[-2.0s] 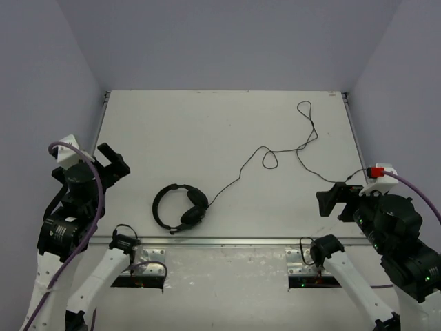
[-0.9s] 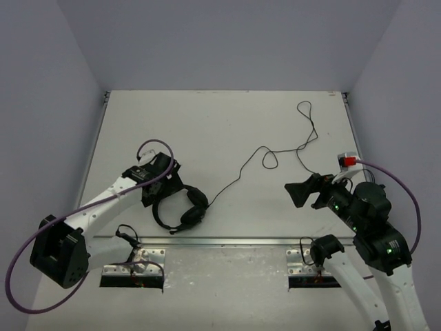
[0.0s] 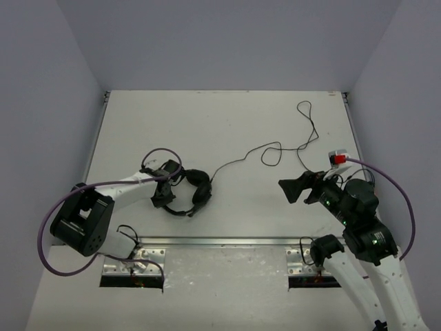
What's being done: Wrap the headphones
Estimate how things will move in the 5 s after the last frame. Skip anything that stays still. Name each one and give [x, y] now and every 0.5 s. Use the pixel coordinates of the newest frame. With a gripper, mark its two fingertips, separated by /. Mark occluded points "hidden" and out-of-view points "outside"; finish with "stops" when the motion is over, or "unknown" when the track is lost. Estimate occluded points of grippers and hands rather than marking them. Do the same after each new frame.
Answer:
black headphones: [187, 192] [194, 182] [192, 164] [191, 149] [176, 128] [175, 88] [159, 87] [163, 90] [191, 105] [224, 163] [233, 184]
thin black headphone cable: [292, 149] [294, 150] [296, 154] [293, 160] [277, 162] [256, 167] [248, 169] [249, 178] [259, 184] [275, 189] [276, 191]
robot's left gripper: [161, 204]/[163, 204] [172, 176]/[174, 175] [157, 156]/[160, 156] [159, 146]/[162, 146] [159, 133]/[160, 132] [160, 117]/[161, 115] [147, 121]/[148, 119] [145, 120]/[146, 118] [165, 122]/[167, 121] [199, 161]/[201, 161] [207, 181]/[209, 181]
robot's right gripper: [280, 180]/[302, 175] [253, 182]/[265, 172] [246, 177]/[254, 154] [234, 168]/[240, 154] [212, 162]/[213, 160] [194, 181]/[194, 181] [187, 177]/[187, 177] [184, 202]/[184, 201] [182, 187]/[182, 186] [226, 172]/[226, 171] [242, 151]/[242, 150]

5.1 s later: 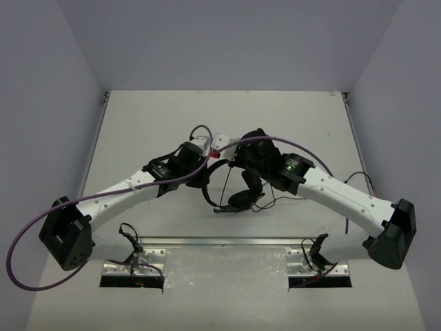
black headphones: [234, 187] [238, 194] [234, 186] [230, 174] [226, 171] [227, 147] [228, 127] [222, 81] [214, 84] [214, 118] [222, 152]
thin black headphone cable: [276, 192] [277, 192] [277, 188] [276, 184] [271, 177] [265, 162] [257, 154] [247, 147] [241, 164] [245, 174] [252, 174]
robot's left gripper: [206, 181]/[208, 182] [212, 185]/[214, 186] [207, 173]/[209, 174] [201, 161]/[203, 162] [199, 151]/[201, 152] [197, 132]/[199, 133] [192, 118]/[195, 118] [188, 90]/[190, 89] [174, 93]/[176, 92] [180, 127]/[182, 126] [200, 156]/[203, 156]
robot's right gripper: [242, 149]/[242, 149] [244, 150]/[244, 149] [246, 145]/[247, 145] [244, 138]/[245, 137] [223, 138]/[227, 132] [210, 157]/[217, 146] [211, 172]/[215, 163] [210, 193]/[211, 192] [213, 201]/[213, 200] [218, 179]/[218, 178] [234, 148]/[235, 147]

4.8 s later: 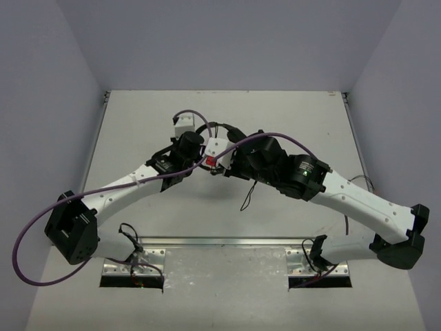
black headphones: [222, 148] [223, 159] [225, 171] [226, 168] [223, 152] [215, 106] [208, 74] [184, 58] [169, 59] [184, 87] [208, 119]
thin black headphone cable: [252, 176] [253, 169] [255, 163] [252, 164] [253, 158] [240, 143] [231, 133] [222, 135] [214, 140] [226, 153] [239, 149]
robot's left gripper: [191, 147]/[193, 146] [208, 164]/[211, 165] [193, 164]/[195, 165] [194, 151]/[197, 152] [187, 129]/[190, 130] [175, 105]/[178, 104] [168, 90]/[170, 88] [143, 73]/[145, 71] [137, 89]/[139, 87] [141, 97]/[143, 95] [186, 124]/[188, 123]
robot's right gripper: [228, 159]/[229, 158] [244, 125]/[244, 124] [248, 114]/[249, 113] [244, 137]/[245, 136] [224, 161]/[226, 156] [229, 184]/[230, 181] [234, 202]/[235, 201] [247, 198]/[248, 197] [250, 200]/[251, 199] [242, 175]/[243, 174] [245, 136]/[246, 135]

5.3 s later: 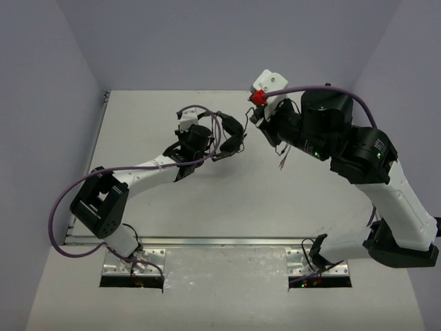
black headphones: [222, 135] [219, 115] [214, 107] [215, 124] [213, 135] [214, 144] [214, 143] [213, 133] [194, 86] [177, 60] [181, 85]
thin black headphone cable: [241, 134] [231, 134] [223, 149] [222, 154] [222, 160] [230, 156] [237, 153] [238, 151] [213, 129] [193, 125] [196, 148]
robot's left gripper: [188, 135]/[191, 134] [182, 118]/[184, 117] [178, 116]/[181, 115] [182, 128]/[185, 127] [183, 134]/[185, 134] [182, 140]/[185, 140] [176, 135]/[178, 135] [178, 127]/[181, 127] [169, 98]/[172, 97] [153, 69]/[155, 67] [140, 92]/[142, 91]
robot's right gripper: [252, 116]/[253, 115] [268, 162]/[268, 161] [241, 190]/[256, 173] [227, 178]/[243, 160] [213, 151]/[220, 142] [235, 120]/[236, 120] [243, 123]/[243, 122] [239, 129]/[240, 128] [205, 151]/[206, 151] [189, 195]/[189, 194] [195, 199]/[196, 198]

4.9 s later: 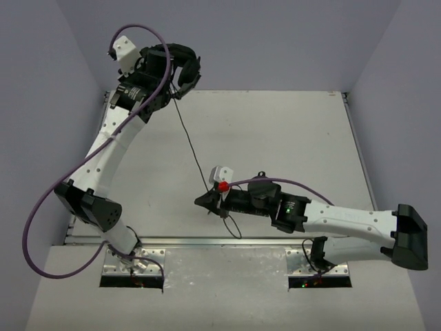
black headphones: [175, 68] [196, 129] [225, 175] [229, 187] [225, 176] [227, 153] [213, 99] [211, 88] [221, 116] [226, 154] [228, 165]
thin black headphone cable: [192, 141] [207, 167] [231, 168] [238, 167] [229, 166] [225, 149] [211, 122] [210, 130] [216, 150] [230, 163] [239, 171]
robot's left gripper: [136, 85]/[139, 83] [159, 134]/[161, 133] [195, 165]/[198, 166] [200, 178]/[202, 179] [193, 160]/[195, 161] [206, 142]/[208, 143] [171, 98]/[174, 97] [166, 92]/[169, 90] [180, 127]/[182, 126] [199, 149]/[202, 149] [197, 157]/[200, 158]
robot's right gripper: [194, 202]/[194, 201] [203, 170]/[203, 169] [246, 117]/[247, 116] [259, 118]/[260, 117] [244, 142]/[245, 141] [222, 152]/[223, 150] [211, 179]/[211, 179] [202, 200]/[202, 199] [210, 189]/[210, 188] [229, 153]/[229, 153] [247, 130]/[248, 129]

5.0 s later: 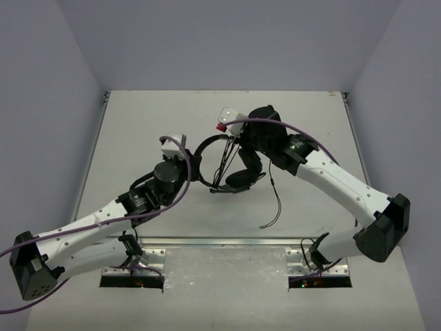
black headphones: [229, 165] [224, 173] [222, 173] [223, 166] [225, 146] [219, 128] [213, 113] [214, 115] [219, 124] [224, 141] [231, 163]
thin black headphone cable: [240, 171] [226, 167] [222, 171] [220, 162] [222, 144] [218, 134] [211, 125] [210, 129] [213, 137] [220, 149] [224, 167]
robot's left gripper: [198, 157]/[201, 157] [191, 160]/[194, 160] [190, 155]/[192, 156] [192, 142]/[195, 143] [191, 128]/[194, 129] [178, 123]/[181, 122] [176, 117]/[179, 116] [173, 119]/[175, 117] [182, 128]/[185, 126] [185, 148]/[187, 147] [202, 158]/[205, 157]
robot's right gripper: [248, 130]/[249, 129] [241, 136]/[242, 135] [233, 149]/[234, 148] [216, 165]/[217, 164] [215, 172]/[215, 172] [211, 187]/[211, 186] [203, 204]/[203, 203] [199, 217]/[199, 216] [191, 219]/[191, 218] [210, 211]/[210, 210] [224, 165]/[225, 164]

